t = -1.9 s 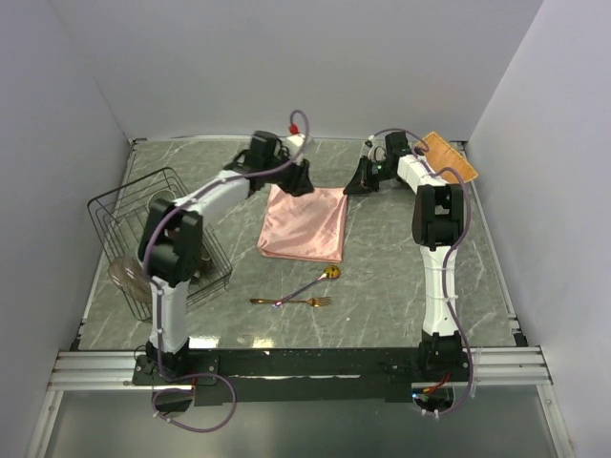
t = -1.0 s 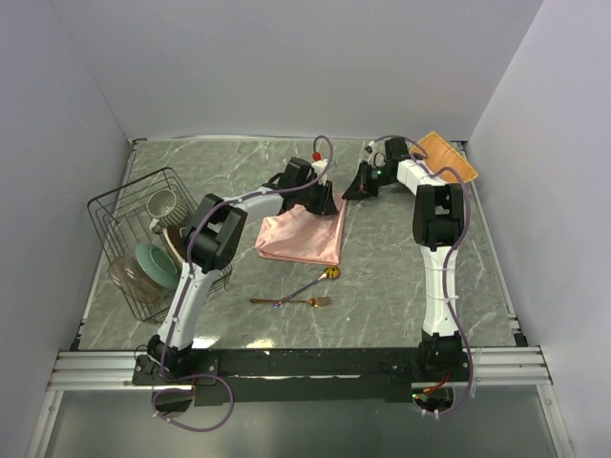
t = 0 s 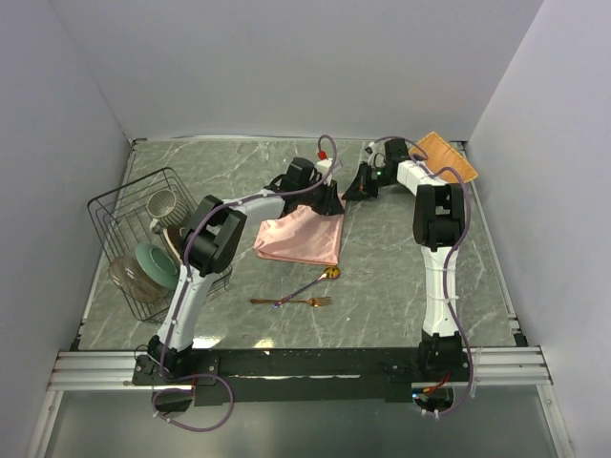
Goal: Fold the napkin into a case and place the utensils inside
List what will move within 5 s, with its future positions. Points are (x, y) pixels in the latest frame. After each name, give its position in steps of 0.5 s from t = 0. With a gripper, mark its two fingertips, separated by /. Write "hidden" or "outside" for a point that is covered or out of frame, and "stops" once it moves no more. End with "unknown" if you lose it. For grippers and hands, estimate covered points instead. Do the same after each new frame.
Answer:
pink satin napkin: (302, 230) (301, 231) (300, 231) (299, 231) (298, 231) (297, 232) (297, 234) (296, 238) stops
robot's left gripper: (342, 210)/(344, 212) (339, 217)/(341, 218) (336, 217)/(341, 220) (304, 205)/(308, 205) (291, 230)/(293, 230) (289, 230)/(292, 229) (269, 217)/(274, 215) (284, 162)/(293, 163) (290, 208)/(293, 209) (279, 220)/(282, 221) (279, 220)/(282, 221)
robot's right gripper: (342, 199)/(342, 199) (342, 200)/(342, 200) (340, 207)/(340, 207) (340, 202)/(340, 202) (331, 216)/(331, 216) (328, 230)/(328, 230) (327, 242)/(327, 242) (330, 246)/(330, 246) (330, 245)/(330, 245) (331, 247)/(330, 232) (337, 205)/(344, 199)

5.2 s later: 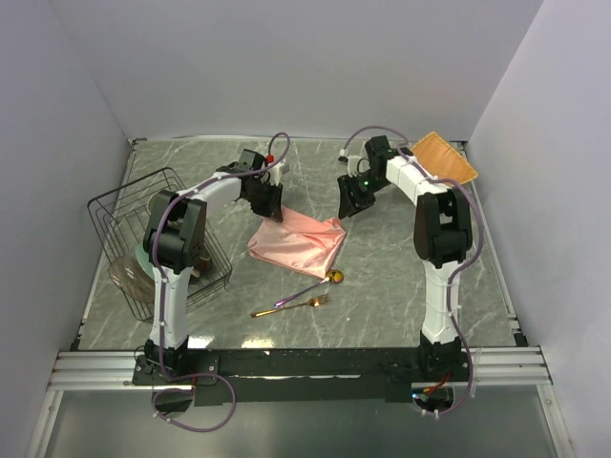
pink satin napkin: (297, 241) (297, 241) (299, 235) stops
robot's left gripper: (279, 220)/(282, 221) (279, 220)/(282, 221) (273, 219)/(276, 219) (271, 218)/(274, 218) (273, 219)/(276, 219) (274, 221)/(278, 221) (269, 218)/(281, 222) (285, 220)/(292, 234) (285, 221)/(288, 232) (287, 216)/(289, 223) (288, 216)/(289, 224)
robot's right gripper: (339, 218)/(347, 215) (334, 235)/(343, 232) (335, 224)/(335, 224) (330, 205)/(336, 199) (330, 194)/(336, 191) (322, 200)/(328, 198) (331, 214)/(331, 214) stops

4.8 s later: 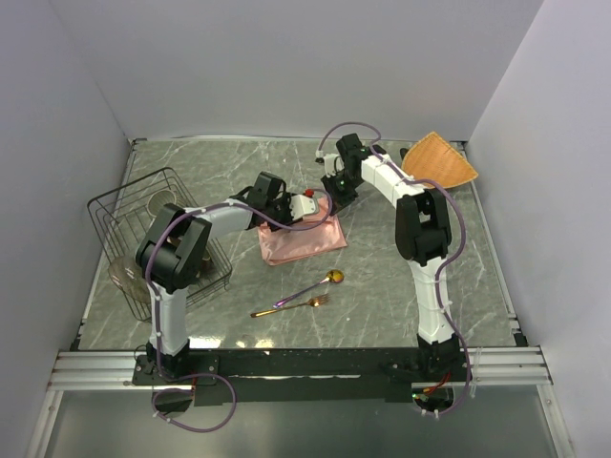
robot's left gripper: (287, 215)/(289, 224) (289, 222)/(289, 223) (290, 219)/(291, 224) (290, 222)/(290, 224) (292, 218)/(292, 218) (299, 216)/(299, 216) (302, 226)/(302, 226) stops
robot's right gripper: (331, 214)/(331, 214) (331, 213)/(331, 213) (330, 213)/(330, 213) (330, 212)/(330, 212) (329, 209)/(329, 209) (334, 205)/(334, 205) (337, 210)/(337, 210) (342, 226)/(342, 226) (336, 222)/(341, 221) (335, 202)/(344, 202) (334, 204)/(341, 205)

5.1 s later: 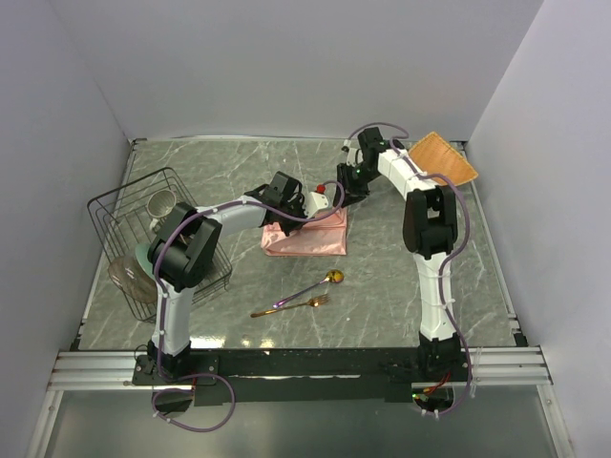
robot's left gripper: (300, 228)/(300, 228) (300, 228)/(300, 228) (294, 221)/(300, 230) (301, 174)/(309, 173) (329, 203)/(330, 202) (327, 212)/(328, 212) (327, 212)/(327, 212) (326, 212)/(326, 212) (317, 214)/(324, 211) (300, 213)/(305, 208) (287, 210)/(291, 207)
robot's right gripper: (334, 205)/(341, 206) (338, 214)/(338, 214) (340, 219)/(340, 219) (339, 220)/(339, 220) (339, 220)/(339, 220) (339, 220)/(339, 220) (337, 206)/(351, 209) (328, 198)/(333, 201) (334, 221)/(335, 222) stops

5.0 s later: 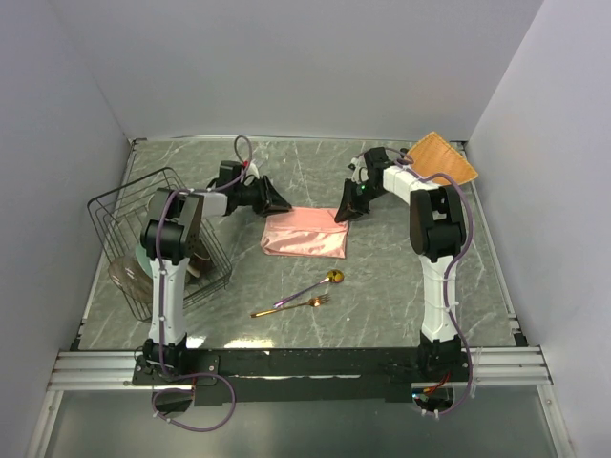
robot's left gripper: (289, 210)/(292, 207) (341, 203)/(341, 203) (332, 214)/(332, 214) (332, 214)/(332, 214) (332, 214)/(332, 214) (331, 214)/(331, 214) (331, 214)/(331, 214) (330, 215)/(330, 215) (325, 216)/(329, 214) (295, 204)/(302, 210) (308, 255)/(310, 265)
robot's right gripper: (336, 221)/(337, 221) (336, 221)/(336, 221) (331, 218)/(337, 220) (332, 161)/(347, 163) (325, 192)/(334, 211) (327, 206)/(338, 223) (328, 211)/(340, 226) (320, 203)/(329, 214) (337, 227)/(340, 229) stops

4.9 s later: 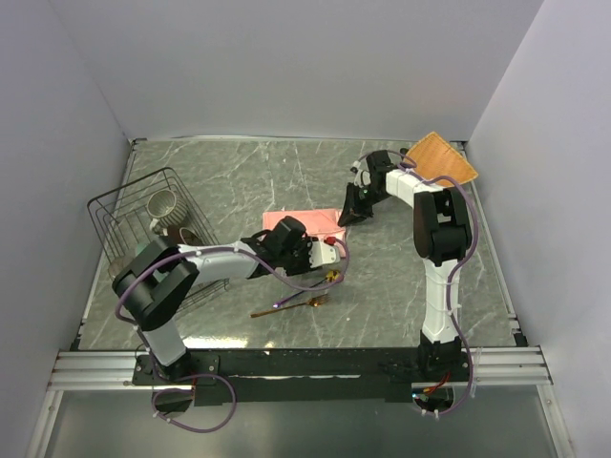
pink satin napkin: (305, 236) (305, 234) (305, 232) (306, 232) (306, 235) (305, 234) (303, 226) stops
robot's left gripper: (307, 256)/(309, 266) (311, 258)/(311, 258) (315, 241)/(315, 241) (308, 223)/(309, 226) (315, 251)/(317, 263) (316, 253)/(316, 253) (314, 224)/(314, 224) stops
robot's right gripper: (339, 225)/(340, 225) (340, 225)/(340, 225) (340, 225)/(341, 225) (340, 225)/(340, 225) (340, 225)/(340, 225) (340, 225)/(340, 225) (340, 225)/(340, 225) (338, 224)/(339, 224) (336, 222)/(340, 222) (336, 206)/(351, 208) (322, 212)/(335, 207)

